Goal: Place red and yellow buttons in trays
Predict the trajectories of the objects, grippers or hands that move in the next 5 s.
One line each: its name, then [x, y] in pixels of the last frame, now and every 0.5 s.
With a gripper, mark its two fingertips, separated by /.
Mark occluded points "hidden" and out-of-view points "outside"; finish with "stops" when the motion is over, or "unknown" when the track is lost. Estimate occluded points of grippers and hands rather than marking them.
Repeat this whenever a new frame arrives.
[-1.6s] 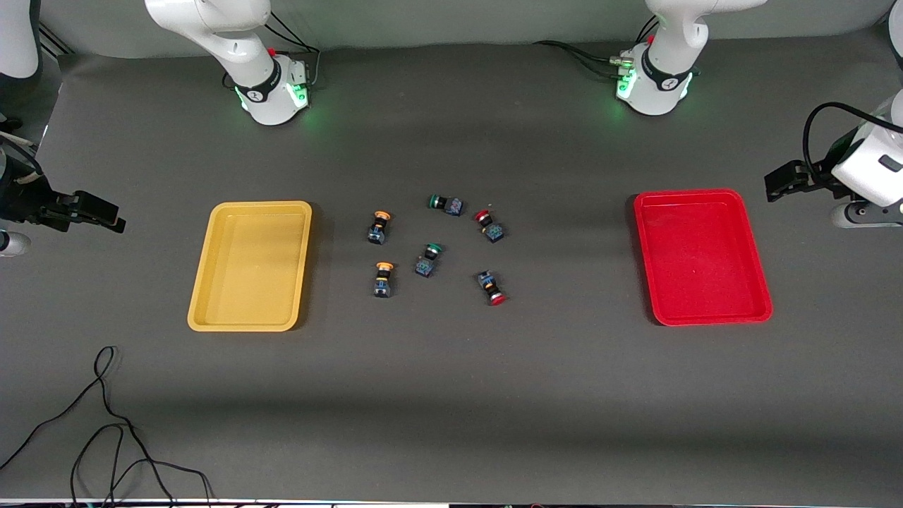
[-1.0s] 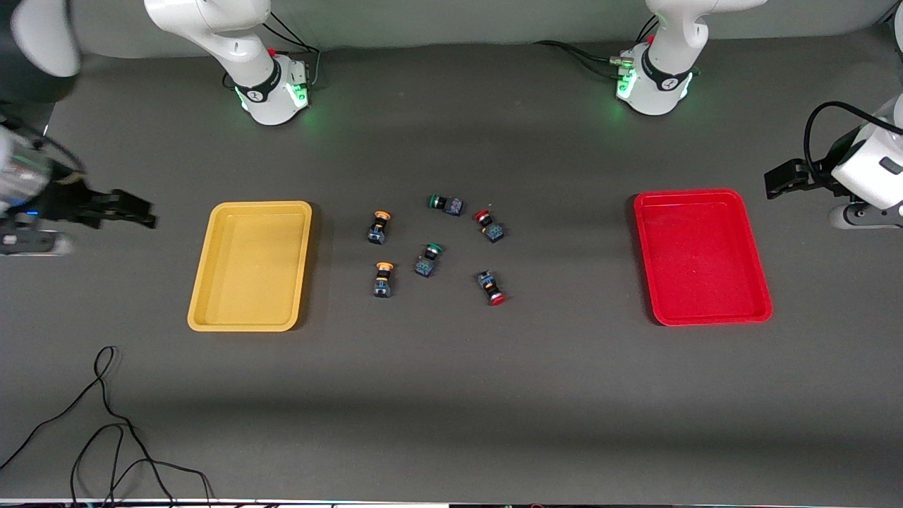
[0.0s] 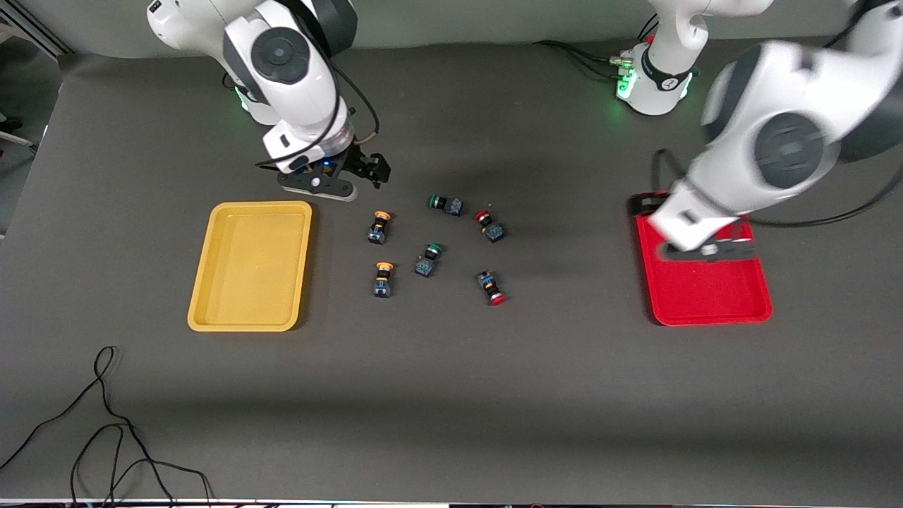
yellow-capped push button: [378, 226] [378, 226] [378, 226] [379, 226] [371, 226] [309, 232] [221, 248] [200, 259] [213, 268] [222, 274] hidden
red-capped push button: [490, 226] [490, 226] [490, 226] [490, 226] hidden hidden [614, 195] [670, 205] [675, 223] [672, 231] hidden
robot's left gripper: [643, 213]/[695, 211] [555, 249]/[598, 244] [506, 246]/[542, 232] [481, 232]/[512, 217] [485, 231]/[501, 222] [502, 222]/[516, 214] [623, 189]/[642, 182] [669, 210]/[687, 206] [663, 231]/[680, 227] [664, 231]/[703, 223] [586, 261]/[630, 249]
robot's right gripper: [333, 177]/[376, 185] [343, 201]/[380, 209] [357, 229]/[389, 237] [361, 233]/[392, 242] [366, 239]/[381, 243] [298, 246]/[312, 249] [200, 269]/[216, 268] [202, 276]/[216, 275] [206, 282]/[222, 281] [193, 297]/[231, 295] [295, 286]/[336, 287]

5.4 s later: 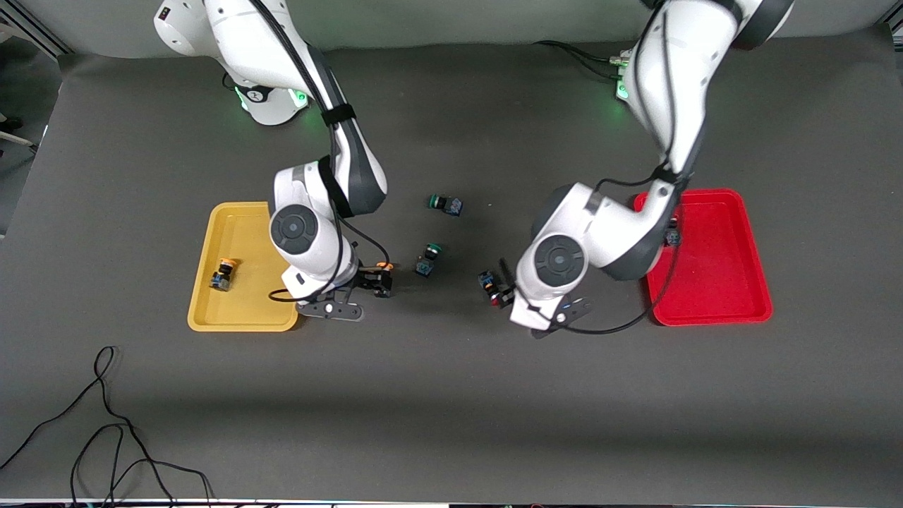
yellow-capped push button: [382, 279] [384, 279] [388, 279] [373, 281] [279, 288] [248, 280] [255, 279] stops
red-capped push button: [490, 288] [490, 288] hidden hidden [660, 267] [699, 265] stops
robot's left gripper: [513, 297]/[548, 278] [483, 308]/[512, 286] [485, 296]/[499, 286] [510, 289]/[521, 283] [639, 274]/[654, 270] [698, 272]/[712, 269] [695, 265]/[711, 262] [709, 262]/[753, 254] [739, 241]/[791, 233] [765, 193]/[824, 191] [782, 181]/[844, 187]
robot's right gripper: [341, 285]/[379, 289] [362, 286]/[398, 290] [371, 288]/[396, 291] [366, 293]/[379, 295] [278, 301]/[292, 300] [240, 290]/[253, 289] [236, 290]/[268, 288] [193, 288]/[233, 287] [134, 275]/[181, 275] [105, 255]/[157, 257] [77, 236]/[126, 239]

